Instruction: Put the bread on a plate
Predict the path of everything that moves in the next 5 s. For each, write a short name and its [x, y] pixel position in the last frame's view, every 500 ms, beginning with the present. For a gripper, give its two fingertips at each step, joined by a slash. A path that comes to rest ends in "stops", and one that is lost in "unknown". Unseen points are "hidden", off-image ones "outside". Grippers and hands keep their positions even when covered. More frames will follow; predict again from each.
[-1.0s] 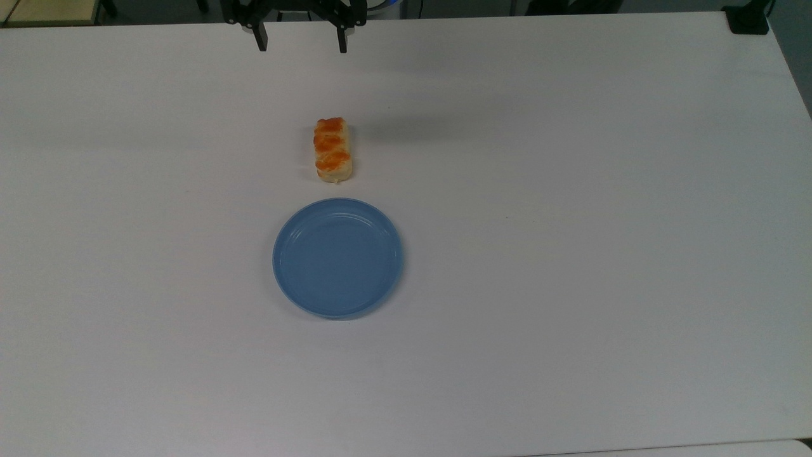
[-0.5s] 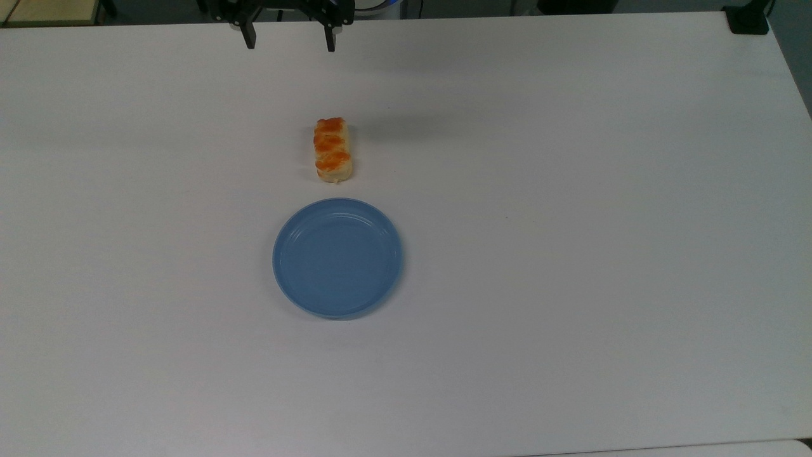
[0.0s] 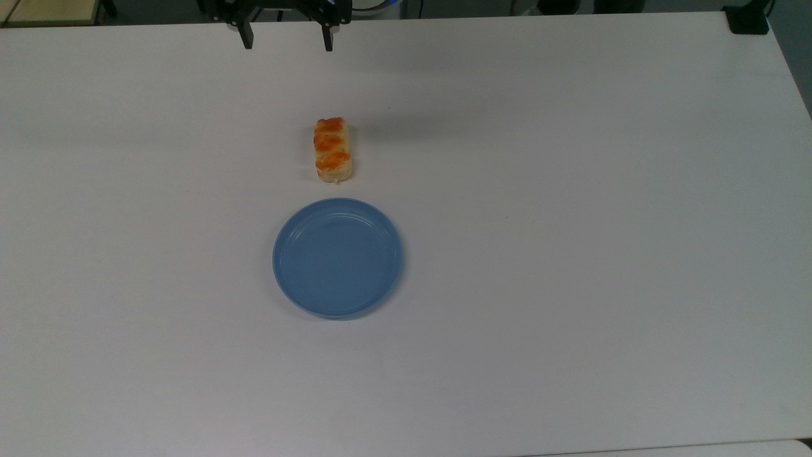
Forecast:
golden bread roll: [334, 150] [334, 150] [334, 150] [334, 150] [334, 150] [334, 150] [334, 150] [334, 150] [337, 151] [336, 153] [336, 167]
gripper: [253, 43]/[325, 45] [258, 46]/[330, 46] [265, 52]/[335, 51] [272, 76]/[337, 73] [287, 97]/[347, 93] [308, 117]/[363, 111] [306, 138]/[358, 131] [311, 154]/[360, 147] [318, 160]/[355, 155] [326, 161]/[346, 158] [316, 160]/[339, 157]

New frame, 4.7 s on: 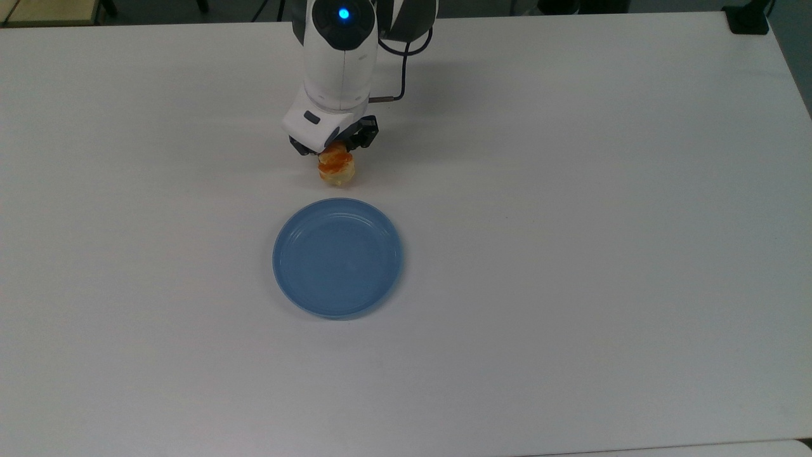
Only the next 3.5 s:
golden bread roll: [335, 155] [338, 178] [340, 206] [341, 246] [344, 267] stops
gripper: [323, 162]/[343, 159] [318, 164]/[343, 162] [328, 212]/[354, 210] [327, 253]/[356, 252] [313, 259]/[371, 260] [292, 223]/[356, 226] [272, 99]/[344, 104] [273, 72]/[344, 76]

